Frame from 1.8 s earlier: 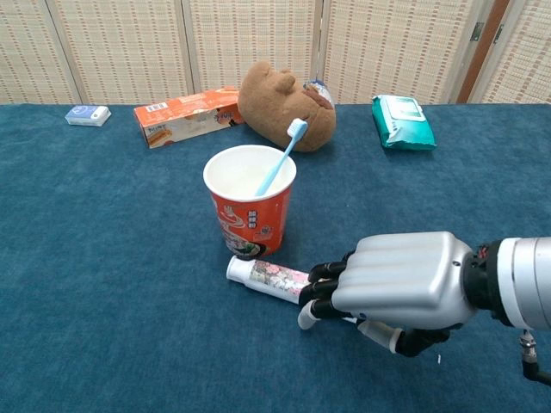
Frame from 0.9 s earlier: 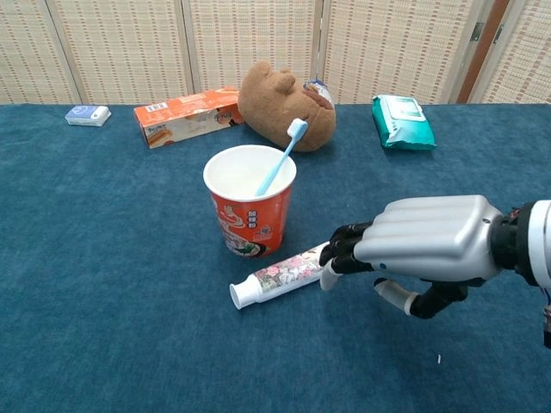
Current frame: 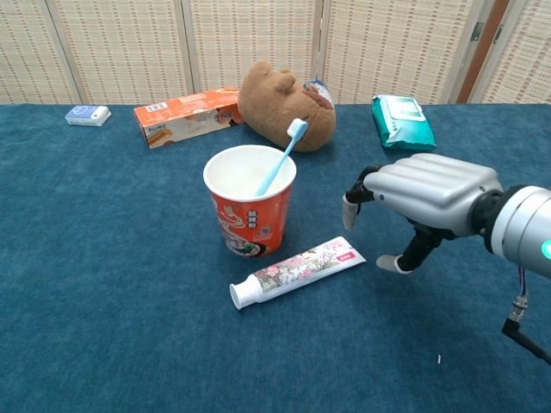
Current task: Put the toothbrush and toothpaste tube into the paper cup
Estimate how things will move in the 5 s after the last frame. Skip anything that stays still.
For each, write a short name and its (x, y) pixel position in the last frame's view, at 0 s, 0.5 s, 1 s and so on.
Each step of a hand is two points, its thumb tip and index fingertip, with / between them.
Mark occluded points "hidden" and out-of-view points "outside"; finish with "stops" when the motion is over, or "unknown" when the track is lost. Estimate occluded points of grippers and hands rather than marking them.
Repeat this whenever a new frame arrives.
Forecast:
white floral toothpaste tube: (296, 273) (296, 273) (296, 273) (296, 273) (296, 273) (297, 272) (321, 255) (384, 230) (414, 234) (413, 247) (413, 247)
silver five-fingered robot hand: (379, 262)/(349, 226) (368, 247)/(340, 210) (352, 260)/(326, 225) (335, 274)/(312, 240) (325, 281)/(303, 249) (321, 280)/(304, 252) (344, 260)/(330, 236) (404, 235)/(390, 213) (436, 237)/(412, 210) (428, 257)/(395, 219) (403, 269)/(373, 232)

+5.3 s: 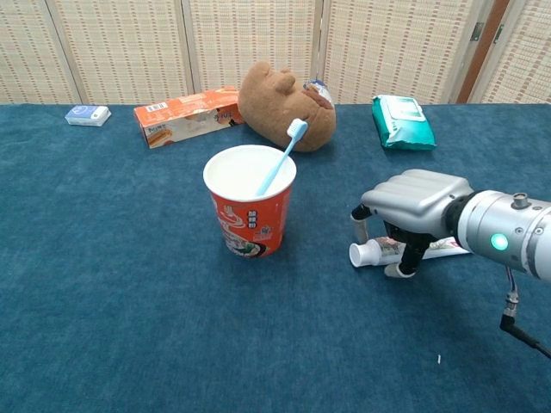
white floral toothpaste tube: (413, 247) (413, 248) (412, 249) (399, 236) (395, 226) (380, 214) (351, 202) (286, 173) (216, 128) (198, 82) (210, 77)
silver five-fingered robot hand: (387, 271)/(364, 242) (384, 265)/(367, 243) (384, 261)/(368, 240) (383, 236)/(368, 209) (388, 220)/(373, 184) (387, 200)/(371, 157) (360, 182)/(343, 136) (294, 143)/(279, 86) (215, 92)/(207, 35) (192, 34)/(187, 6) (202, 35)/(205, 0)

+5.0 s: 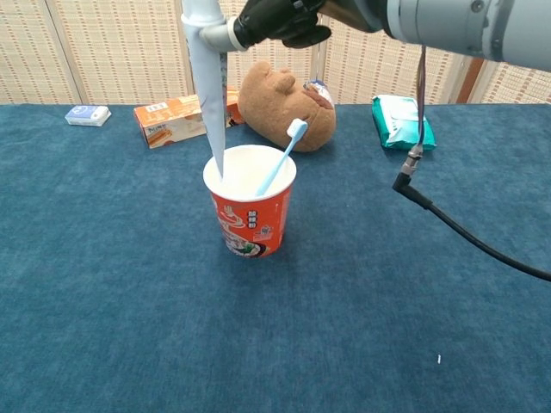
white floral toothpaste tube: (210, 77) (225, 90) (237, 117) (249, 133) (250, 154) (245, 171) (244, 177) (240, 179) (233, 182) (230, 183) (229, 185)
light blue toothbrush: (273, 174) (273, 174) (273, 174) (274, 174) (277, 175) (276, 173) (271, 172) (264, 169) stops
silver five-fingered robot hand: (202, 35)/(205, 0) (220, 56)/(226, 22) (233, 88)/(236, 55) (245, 104)/(248, 72) (249, 130)/(251, 99) (241, 151)/(243, 120) (238, 159)/(240, 128) (233, 163)/(234, 134) (225, 170)/(225, 144) (221, 172)/(220, 146) (220, 174)/(219, 148)

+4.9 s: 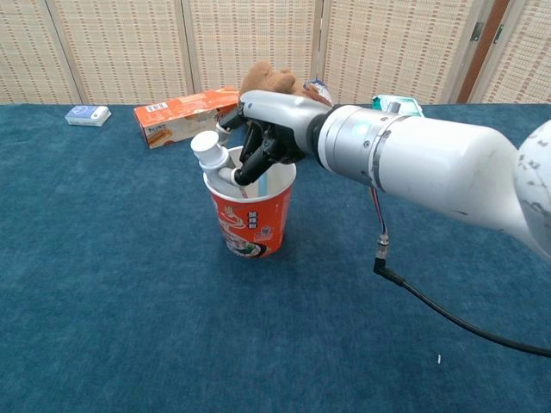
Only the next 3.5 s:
light blue toothbrush: (262, 169) (260, 169) (252, 170) stops
silver five-fingered robot hand: (220, 173)/(220, 147) (220, 178)/(220, 151) (223, 183)/(223, 154) (228, 174)/(224, 149) (242, 160)/(236, 135) (292, 130)/(280, 100) (408, 97)/(381, 57) outside

